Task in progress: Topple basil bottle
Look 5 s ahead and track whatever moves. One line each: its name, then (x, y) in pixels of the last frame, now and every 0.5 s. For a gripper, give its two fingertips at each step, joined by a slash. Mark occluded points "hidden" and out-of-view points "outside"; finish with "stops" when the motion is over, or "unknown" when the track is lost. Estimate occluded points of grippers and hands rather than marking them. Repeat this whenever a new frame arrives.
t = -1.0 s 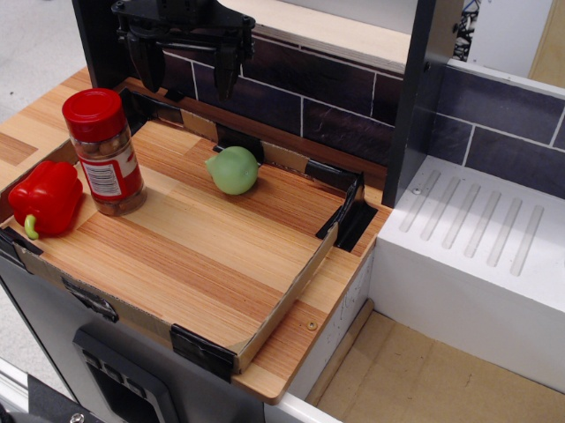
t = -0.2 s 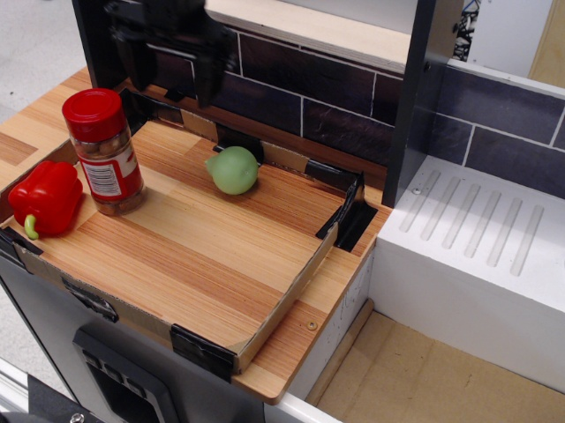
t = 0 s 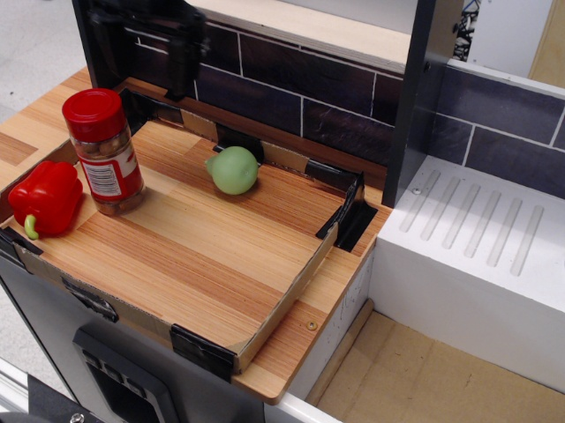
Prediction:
spice bottle with red cap: (106, 153) (104, 157) (102, 160) (102, 162) (103, 166) (132, 181) (128, 169) (137, 179) (133, 204) (171, 223) (185, 237)
black robot gripper: (116, 83)/(177, 97) (95, 96)/(152, 115) (75, 109)/(126, 132) (60, 117)/(112, 143) (64, 124)/(113, 151) (101, 139)/(145, 168) (118, 124)/(135, 157) (143, 140)/(153, 181) (174, 173)/(184, 220) (215, 191)/(232, 241) (233, 204)/(260, 251)

